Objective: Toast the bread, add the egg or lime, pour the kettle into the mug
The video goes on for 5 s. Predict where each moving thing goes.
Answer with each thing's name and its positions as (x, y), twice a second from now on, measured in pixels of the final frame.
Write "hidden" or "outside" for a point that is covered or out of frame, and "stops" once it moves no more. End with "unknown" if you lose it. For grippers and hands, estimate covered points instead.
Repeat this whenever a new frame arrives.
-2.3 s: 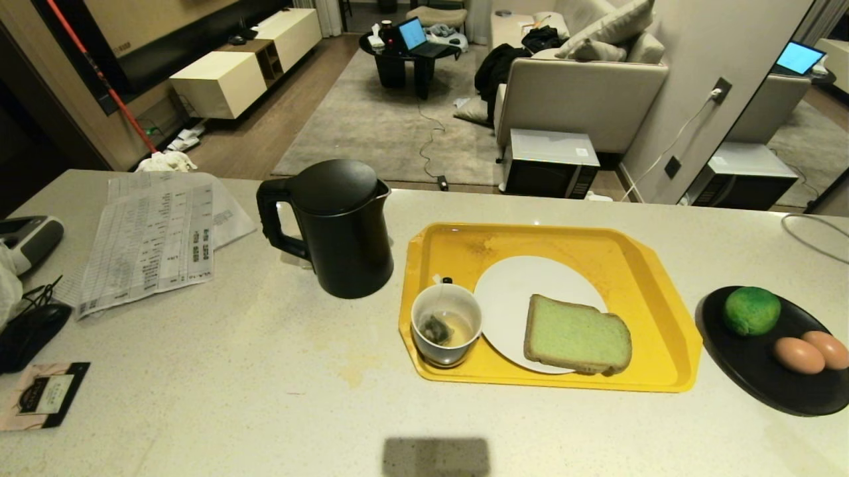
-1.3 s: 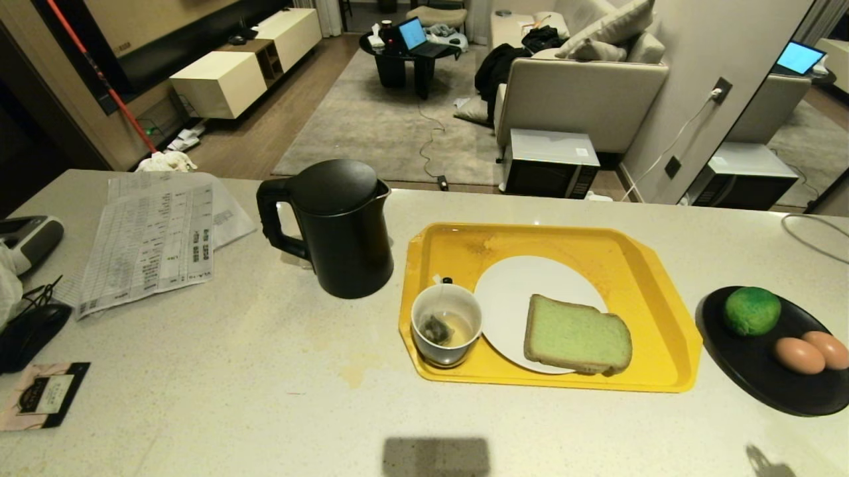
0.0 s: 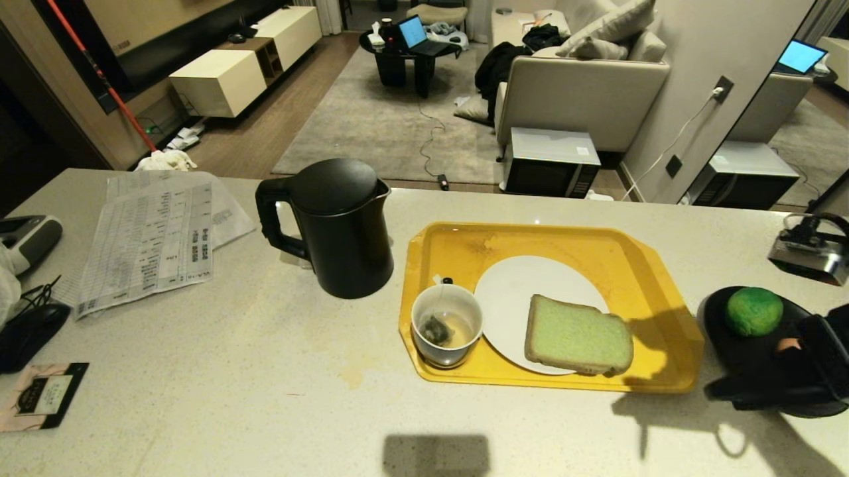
green bread slice: (577, 335) (577, 335) (577, 335) (577, 335) (577, 335) (577, 335) (574, 335) (592, 327) (648, 309) (740, 283) (774, 263)
robot's right gripper: (748, 396) (683, 366) (657, 365) (638, 356) (623, 348) (616, 346) (618, 347) (632, 334) (701, 319) (832, 302) outside

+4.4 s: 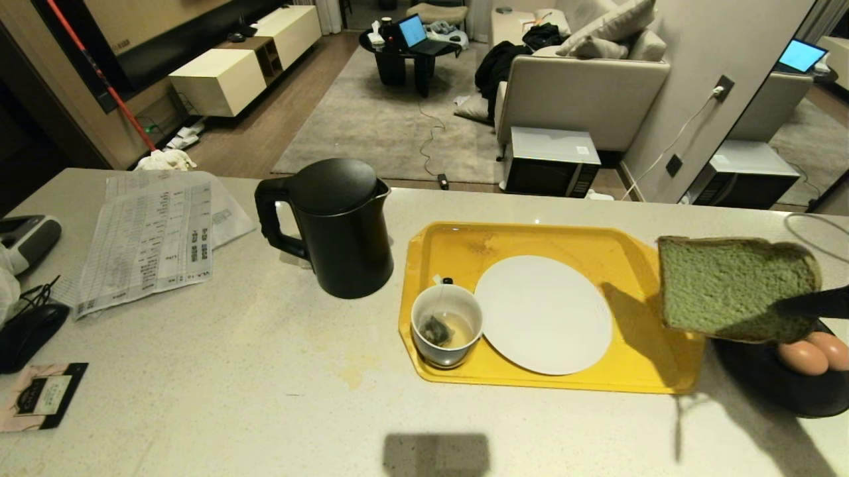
green bread slice: (734, 288) (767, 267) (793, 249) (795, 237) (791, 227) (791, 222) (790, 221) (782, 209) (780, 193) (784, 202) (787, 213)
cream toaster: hidden hidden hidden hidden hidden (834, 392) (778, 337) (730, 303) stops
robot's right gripper: (805, 306) outside outside outside outside outside outside outside (843, 197) (836, 216) (834, 227)

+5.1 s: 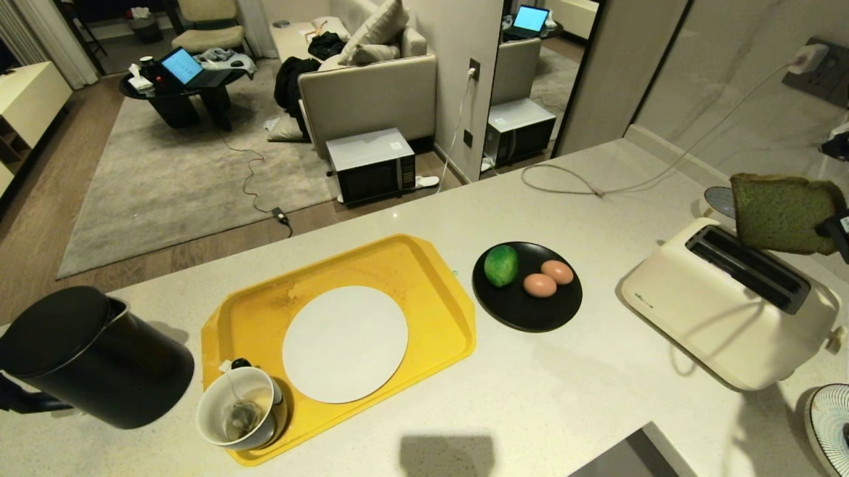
green bread slice: (788, 215) (800, 232) (800, 236) (807, 238) (801, 236) (801, 243) (800, 250) (791, 258) (779, 261) stops
robot's right gripper: (836, 231) outside outside outside outside outside outside outside (848, 275) stops

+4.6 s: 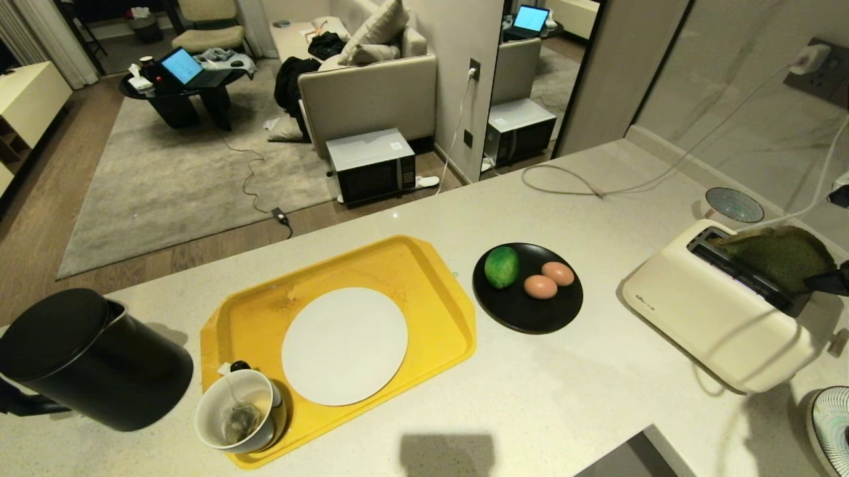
robot's right gripper: (847, 269) outside outside outside outside outside (848, 353) (839, 366) (828, 363) stops

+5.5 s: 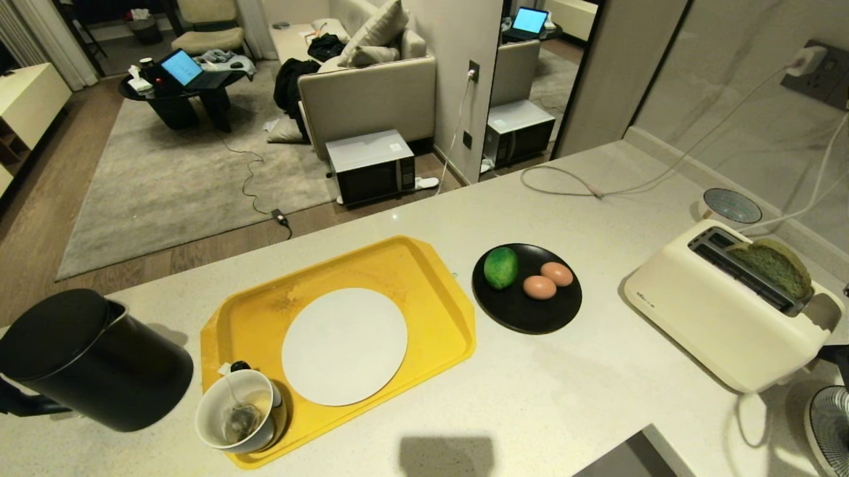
green bread slice: (767, 273) (767, 273) (766, 272) (765, 271) (763, 269) (763, 266) (756, 250) stops
robot's right gripper: (826, 364) (826, 362) (826, 358) (826, 347) (831, 348) (844, 348) outside outside outside outside (816, 251)

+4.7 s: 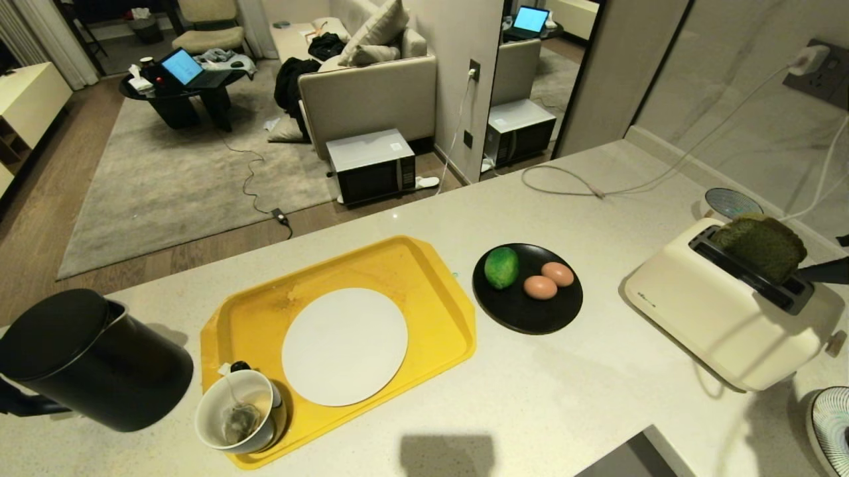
green bread slice: (756, 250) (761, 246) (765, 242) (779, 231) (800, 217) (821, 210) (785, 242) (743, 278) (667, 324) (616, 331) (587, 348)
cream toaster: (734, 302) (734, 303) (735, 303) (752, 316) (781, 338) (836, 404) hidden hidden hidden hidden hidden
robot's right gripper: (842, 258) (799, 245) (788, 240) (831, 218) outside outside outside (795, 266) (698, 311) (630, 305) (603, 337)

